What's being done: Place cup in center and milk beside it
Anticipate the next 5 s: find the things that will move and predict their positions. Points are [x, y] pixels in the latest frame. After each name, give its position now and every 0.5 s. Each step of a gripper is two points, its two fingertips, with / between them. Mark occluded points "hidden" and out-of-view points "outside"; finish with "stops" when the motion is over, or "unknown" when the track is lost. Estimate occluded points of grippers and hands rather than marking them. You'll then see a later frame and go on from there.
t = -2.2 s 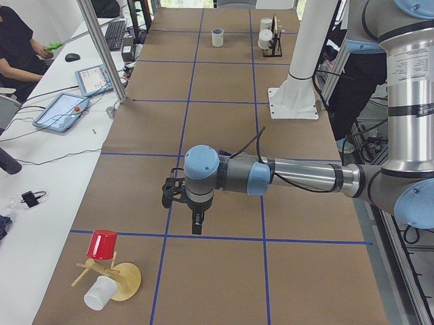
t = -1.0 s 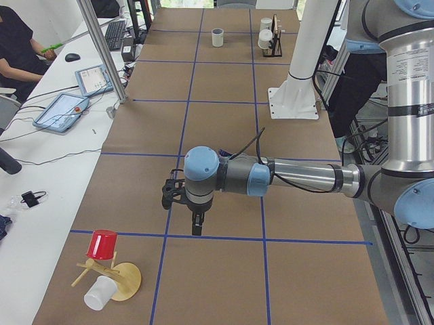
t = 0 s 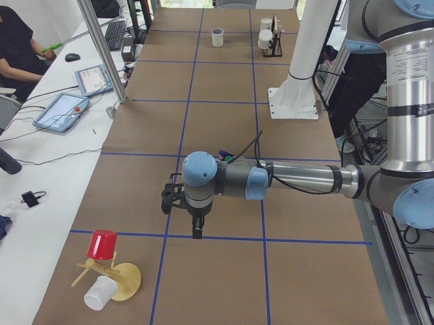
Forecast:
white cup: [218, 38] [218, 38] [218, 38] [218, 38] [218, 38] [218, 38] [218, 38] [217, 38] [217, 38] [216, 39] [211, 46]
robot's right gripper: [216, 7]/[216, 2] [216, 7]/[216, 2] [214, 10]/[214, 5] [213, 22]/[214, 18] [219, 26]/[221, 21] [222, 26]/[225, 22] [220, 30]/[223, 25] [220, 32]/[224, 27] [221, 33]/[224, 27] [222, 32]/[223, 30] [221, 27]/[221, 27]

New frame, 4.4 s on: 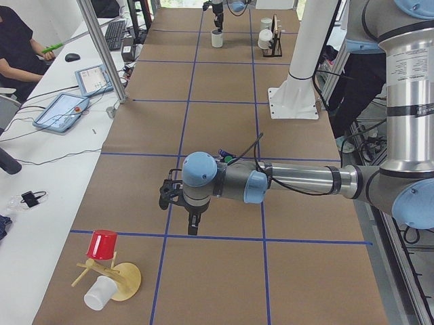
white cup: [217, 39] [212, 45] [206, 52] [202, 60] [199, 72] [197, 85] [196, 89] stops
robot's left gripper: [193, 229]/[197, 205] [194, 227]/[198, 203] [194, 228]/[198, 204] [194, 230]/[198, 205] [195, 231]/[198, 206] [194, 232]/[197, 207] [193, 232]/[196, 207] [189, 222]/[191, 198] [190, 183]/[190, 160] [198, 156]/[205, 137] [200, 155]/[210, 140]
robot's right gripper: [222, 33]/[224, 30] [221, 28]/[221, 28] [212, 29]/[212, 29] [206, 55]/[206, 55] [200, 72]/[201, 72] [200, 79]/[200, 78] [200, 82]/[200, 81] [195, 79]/[201, 74] [192, 64]/[199, 60] [193, 55]/[200, 51] [196, 48]/[202, 44]

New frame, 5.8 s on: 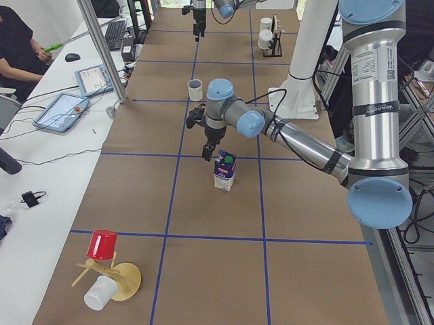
blue and white milk carton: [224, 171] [224, 171] [224, 171] [224, 171] [224, 171] [225, 169] [225, 166] [221, 155] [209, 129] [201, 106] [195, 99]
robot's left gripper: [208, 160]/[216, 145] [211, 161]/[219, 146] [212, 161]/[220, 146] [214, 164]/[223, 149] [217, 166]/[226, 150] [219, 168]/[227, 153] [221, 165]/[225, 156] [220, 153]/[224, 144] [203, 118]/[205, 111] [197, 98]/[197, 92] [189, 89]/[189, 83]

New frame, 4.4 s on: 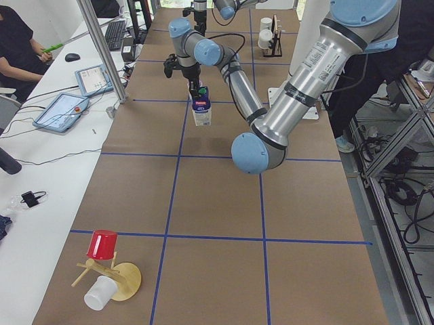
blue and white milk carton: [201, 107] [195, 100] [190, 93] stops
robot's left gripper: [198, 100]/[198, 93] [190, 90]/[191, 84] [188, 86]/[188, 80] [189, 86]/[189, 81] [190, 87]/[191, 81] [191, 86]/[192, 74] [186, 89]/[188, 76] [169, 120]/[173, 106] [155, 173]/[164, 156] [161, 213]/[171, 193] [168, 237]/[175, 214]
robot's right gripper: [200, 45]/[205, 40] [200, 45]/[205, 40] [200, 45]/[205, 40] [200, 45]/[205, 40] [200, 45]/[204, 40] [200, 43]/[205, 39] [197, 40]/[201, 35] [199, 35]/[203, 29] [206, 23]/[208, 17] [212, 13]/[212, 8] [214, 12]/[214, 7]

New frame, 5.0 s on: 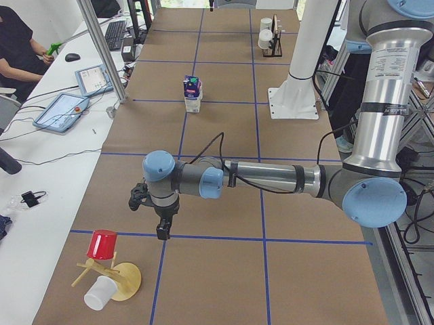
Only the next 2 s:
robot's left gripper: [167, 237]/[175, 214] [178, 246]/[182, 221] stops

